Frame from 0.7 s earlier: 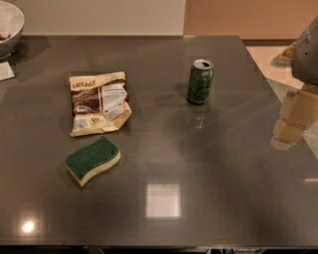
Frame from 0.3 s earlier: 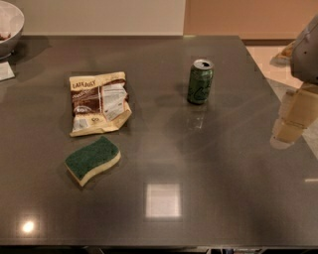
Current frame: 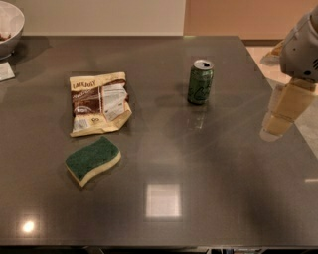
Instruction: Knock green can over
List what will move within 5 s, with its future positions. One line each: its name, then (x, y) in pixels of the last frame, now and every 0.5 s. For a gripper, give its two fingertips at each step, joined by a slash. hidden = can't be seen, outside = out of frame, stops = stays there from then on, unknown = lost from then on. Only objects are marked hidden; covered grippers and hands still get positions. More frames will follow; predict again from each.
green soda can: (200, 82) (200, 82) (200, 82) (200, 82) (200, 82) (200, 82) (200, 82) (200, 80) (202, 78) (205, 78) (212, 81)
robot gripper: (268, 137)/(263, 61) (248, 126)/(248, 60) (230, 115)/(235, 58) (215, 106)/(223, 57) (206, 97)/(212, 61) (201, 94)/(208, 64) (197, 92)/(205, 66) (198, 85)/(202, 73) (200, 82)/(204, 70) (204, 82)/(206, 70) (212, 87)/(212, 72)

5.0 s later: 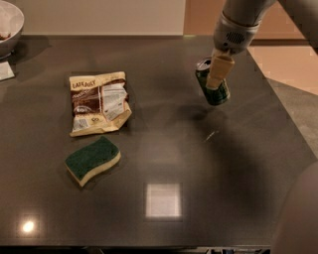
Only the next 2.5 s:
green soda can: (212, 81) (216, 91) (221, 101) (218, 106) (214, 111) (211, 115)
robot gripper: (212, 87)/(212, 72) (216, 97)/(215, 82) (221, 107)/(219, 91) (219, 113)/(216, 97) (217, 122)/(209, 94) (217, 128)/(204, 88)

